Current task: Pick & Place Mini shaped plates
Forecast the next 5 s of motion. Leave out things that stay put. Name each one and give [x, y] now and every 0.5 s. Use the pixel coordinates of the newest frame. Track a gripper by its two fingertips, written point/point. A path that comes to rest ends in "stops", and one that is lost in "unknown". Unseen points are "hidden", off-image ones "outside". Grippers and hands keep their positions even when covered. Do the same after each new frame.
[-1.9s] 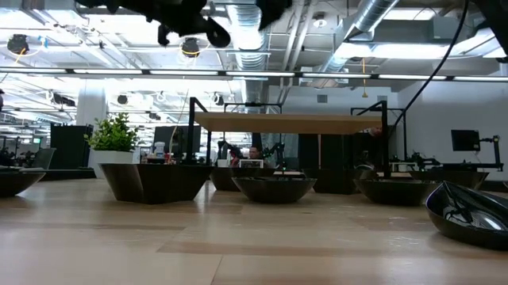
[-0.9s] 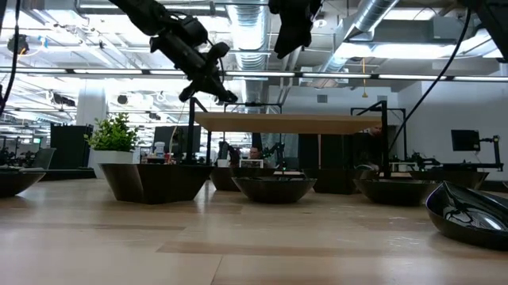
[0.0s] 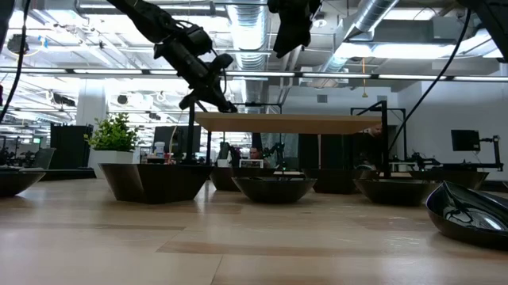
robot's left gripper: [226, 109]/[227, 108] [226, 110]/[226, 109] [226, 110]/[227, 109] [226, 109]/[227, 108] [227, 109]/[228, 108] [225, 114]/[226, 112] [222, 106]/[228, 99] [215, 39]/[218, 29] [194, 17]/[195, 3] [172, 15]/[171, 1] [167, 15]/outside
robot's right gripper: [275, 52]/[277, 57] [275, 52]/[277, 57] [281, 46]/[284, 53] [295, 26]/[299, 33] [320, 24]/[324, 32] [318, 19]/[322, 28] [319, 20]/[323, 29] [320, 22]/[323, 30] [334, 23]/[334, 34] outside/[374, 13] outside/[427, 18]

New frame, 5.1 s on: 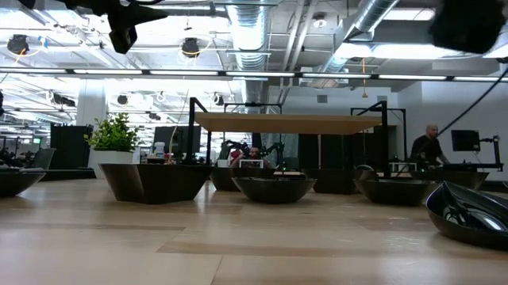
robot's right gripper: outside/[433, 33] [469, 84]/[471, 118] [491, 128]/[498, 150] [479, 167]/[485, 178] [470, 174]/[477, 184] [479, 178]/[485, 187] [479, 214]/[487, 222] [481, 203]/[489, 213] [478, 184]/[485, 195] [480, 188]/[482, 191] [481, 189]/[481, 189]

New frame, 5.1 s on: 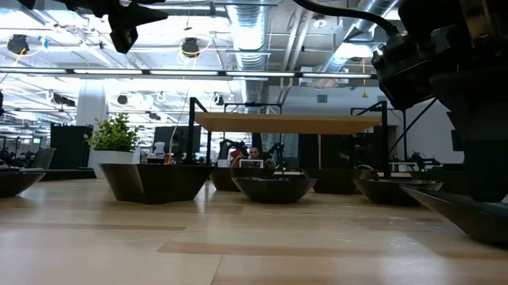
black teardrop mini plate: [475, 215] [460, 187] [367, 124] [273, 62] [238, 40] [228, 31] [226, 34] [225, 37] [221, 31] [222, 28] [223, 26]
robot's left gripper: [167, 16]/[165, 2] [167, 16]/[165, 1] [168, 15]/outside [180, 2]/outside [200, 23]/[200, 9] [202, 19]/[205, 7] [211, 19]/[216, 8] [215, 23]/[220, 13] [217, 18]/[218, 14] stops
robot's right gripper: [481, 189]/[481, 189] [450, 163]/[450, 163] [340, 90]/[340, 90] [269, 45]/[269, 45] [246, 33]/[246, 33] [238, 24]/[238, 24] [234, 32]/[234, 32] [234, 29]/[234, 29] [230, 24]/[230, 24] [229, 21]/[229, 21] [230, 18]/[236, 21]

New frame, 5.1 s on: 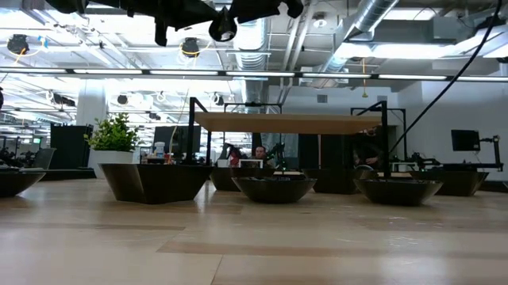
black teardrop mini plate: [223, 25] [221, 25] [227, 49] [231, 79] [229, 94] [227, 102] [226, 109] [225, 112] [225, 112] hidden hidden
robot's left gripper: [218, 15]/[218, 15] [216, 20]/[216, 20] [234, 50]/[234, 50] [229, 82]/[229, 82] [223, 93]/[223, 93] [221, 102]/[221, 102] [222, 109]/[222, 109] [223, 109]/[223, 109] [222, 110]/[223, 109] [223, 94]/[226, 92] [218, 32]/[219, 27]
robot's right gripper: [231, 16]/[240, 19] [280, 27]/[291, 28] [306, 43]/[313, 44] [329, 56]/[333, 54] [357, 38]/[359, 43] outside/[376, 12] [384, 2]/[380, 14] [383, 2]/[380, 15] [383, 1]/[380, 14] [383, 1]/[380, 14] [389, 6]/[386, 22]

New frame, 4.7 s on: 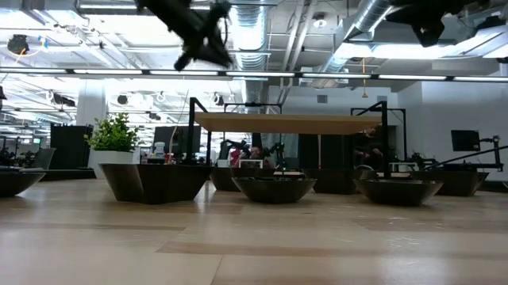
robot's left gripper: [230, 63]/[233, 59] [206, 17]/[207, 11] [171, 6]/outside stops
robot's right gripper: [385, 9]/[382, 21] outside outside outside outside outside outside outside outside outside outside

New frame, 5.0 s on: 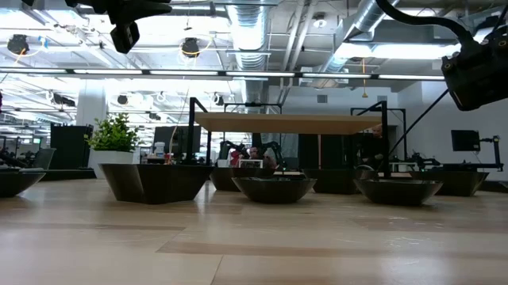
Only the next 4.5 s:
black teardrop mini plate: hidden [506, 146] [336, 52] [274, 46] [257, 36] [249, 38] [242, 41] [241, 35] [239, 29] [240, 27]
robot's left gripper: [170, 9]/[170, 2] [171, 9]/[170, 2] [179, 13]/[177, 4] [198, 2]/outside [224, 17]/[230, 11] [230, 26]/[238, 21] [229, 26]/[236, 21] [232, 25]/[238, 21] [238, 19]/[238, 18] [238, 18]/[238, 17]
robot's right gripper: outside outside [326, 53]/[326, 53] [278, 37]/[278, 37] [265, 27]/[265, 27] [245, 28]/[245, 28] [244, 27]/[244, 27] [246, 18]/[246, 18] [243, 15]/[243, 15] [243, 15]/[243, 15]

